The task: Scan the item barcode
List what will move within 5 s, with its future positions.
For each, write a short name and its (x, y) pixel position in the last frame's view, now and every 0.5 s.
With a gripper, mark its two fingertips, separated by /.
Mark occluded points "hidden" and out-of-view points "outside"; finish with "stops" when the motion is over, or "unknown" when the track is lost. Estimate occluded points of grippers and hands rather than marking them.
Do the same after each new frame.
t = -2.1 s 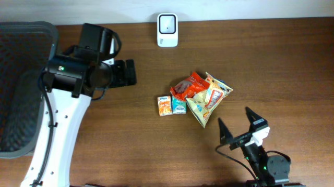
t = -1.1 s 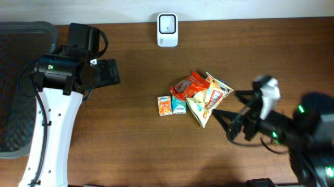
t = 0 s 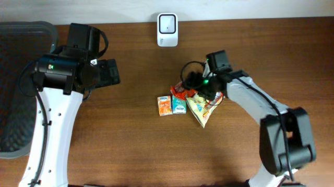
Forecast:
red snack bag: (189, 87) (201, 95) (205, 97) (202, 100) (202, 100) (196, 90) (187, 56) (180, 30) (181, 10) (226, 18) (321, 69)
yellow wet wipes pack: (208, 100) (222, 111) (223, 111) (225, 113) stops
robot's right gripper: (184, 84)/(198, 91) (201, 96)/(211, 99) (204, 90)/(206, 90) (205, 92)/(209, 93) (194, 95)/(213, 100) (199, 91)/(201, 92) (190, 56)/(190, 56) (180, 12)/(181, 12) (176, 17)/(176, 17) (252, 5)/(252, 5) outside

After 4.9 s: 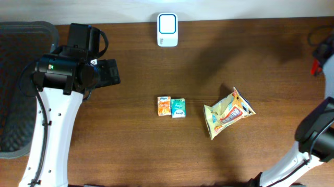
red snack bag: (318, 64) (332, 87) stops
yellow wet wipes pack: (227, 113) (227, 113) (227, 113) (227, 113) (223, 119) (220, 116) stops
robot's left gripper: (80, 81)/(112, 74) (80, 81)/(112, 74) (80, 81)/(112, 74) (80, 81)/(112, 74) (80, 81)/(112, 74) (80, 81)/(112, 74) (81, 72)/(113, 65) (139, 87)/(146, 87) (122, 88)/(148, 85) (108, 86)/(134, 81) (108, 85)/(134, 80)
robot's right gripper: outside outside (289, 69)/(302, 90) (226, 109)/(231, 114) (211, 114)/(214, 117) (214, 82)/(221, 85) (223, 88)/(238, 89) (213, 100)/(220, 101) (181, 101)/(195, 101) (178, 107)/(190, 108) (178, 107)/(178, 107)

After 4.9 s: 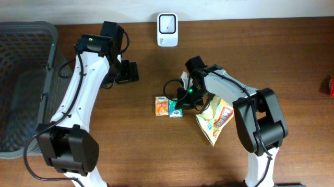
teal tissue pack: (175, 108) (183, 76) (178, 72) (181, 73) hidden hidden (192, 17) (317, 58) hidden hidden (316, 69)
robot's right gripper: (178, 107)/(178, 107) (185, 76)/(186, 76) (180, 72)/(180, 72) (184, 73)/(184, 73) (183, 25)/(183, 25) (176, 22)/(176, 22) (204, 10)/(205, 10) (327, 53)/(328, 53) outside (325, 45)/outside (213, 64)/(230, 69)

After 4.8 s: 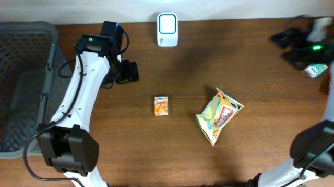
orange tissue pack: (161, 106) (161, 106) (161, 106) (161, 107) (163, 98) (168, 79) (171, 69) (173, 63) hidden hidden (207, 9)
robot's right gripper: (264, 41)/(276, 55) (170, 96)/(185, 96) (164, 103)/(178, 105) (162, 106)/(168, 108) (163, 101)/(163, 101) (176, 82)/(176, 82) (176, 79)/(176, 79) (189, 50)/(189, 50) (178, 4)/(178, 3) (173, 22)/(173, 22) (187, 18)/(187, 18)

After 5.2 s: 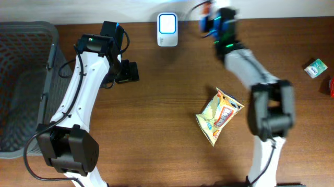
yellow wet wipes pack: (219, 115) (219, 115) (219, 115) (219, 115) (219, 115) (219, 115) (209, 110) (193, 102) (177, 94) (174, 92) (166, 92)
orange tissue pack: (207, 9) hidden (320, 80) hidden hidden (321, 80) stops
robot's left gripper: (108, 85)/(134, 80) (108, 85)/(134, 80) (108, 85)/(134, 80) (108, 85)/(134, 80) (108, 85)/(134, 80) (115, 81)/(141, 75) (145, 106)/(170, 105) (152, 108)/(176, 108) (165, 100)/(179, 102) (169, 92)/(169, 92) (155, 93)/(155, 93)
robot's right gripper: (221, 7)/(222, 7) (330, 62)/(330, 62) (330, 68)/outside (298, 58)/(308, 78) (234, 89)/(249, 93) (215, 100)/(237, 98) (220, 107)/(235, 107) (206, 95)/(206, 95) (195, 87)/(199, 90) (193, 91)/(195, 91) (195, 99)/(195, 99)

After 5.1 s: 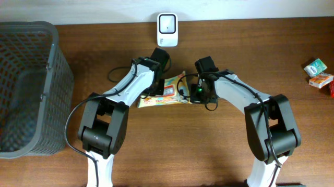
yellow wet wipes pack: (164, 91) (161, 93) (159, 93) (156, 93) (150, 95) (161, 95) (168, 95) (169, 95) (168, 95) (168, 94) (168, 92)
robot's left gripper: (151, 93)/(151, 93) (143, 78)/(143, 78) (145, 86)/(145, 86) (127, 90)/(127, 90) (122, 81)/(123, 81) (118, 88)/(118, 88) (149, 84)/(149, 84) (151, 102)/(151, 102) (144, 92)/(144, 92) (155, 90)/(155, 90) (138, 96)/(138, 96)
robot's right gripper: (197, 99)/(197, 99) (181, 76)/(182, 76) (178, 89)/(179, 89) (190, 93)/(190, 93) (167, 77)/(167, 77) (170, 91)/(170, 91) (179, 90)/(179, 90) (179, 93)/(179, 93) (178, 90)/(178, 90) (182, 98)/(182, 98) (191, 92)/(193, 92)

